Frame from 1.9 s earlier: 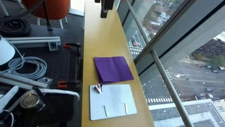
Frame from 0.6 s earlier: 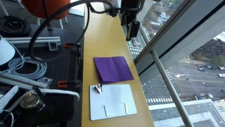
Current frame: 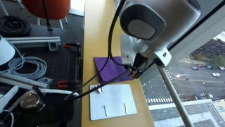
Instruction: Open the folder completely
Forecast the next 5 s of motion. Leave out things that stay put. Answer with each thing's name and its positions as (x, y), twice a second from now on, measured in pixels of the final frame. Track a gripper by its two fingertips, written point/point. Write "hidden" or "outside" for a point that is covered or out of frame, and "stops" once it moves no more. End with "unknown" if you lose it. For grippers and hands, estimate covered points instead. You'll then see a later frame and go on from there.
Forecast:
gripper: (129, 76)/(127, 61) (119, 83)/(118, 69) (113, 86)/(113, 73) (112, 83)/(112, 70) (110, 81)/(110, 69) (110, 81)/(108, 70) (110, 83)/(108, 71) (110, 83)/(108, 71) (110, 83)/(108, 72) (107, 82)/(107, 70) (107, 80)/(107, 71)

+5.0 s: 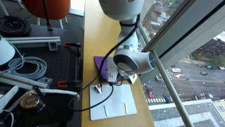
purple folder: (114, 69) (114, 68) (115, 67) (117, 68) (123, 68) (122, 65) (118, 64) (117, 62) (115, 63) (112, 64) (111, 65)
gripper: (107, 80)/(107, 71) (106, 77)/(106, 75) (113, 74)/(113, 74) (118, 70)/(118, 70) (123, 54)/(123, 54) (117, 47)/(117, 47) (109, 46)/(109, 46) (104, 44)/(104, 43) (102, 45)/(96, 41) (103, 45)/(95, 38) (114, 48)/(107, 39)

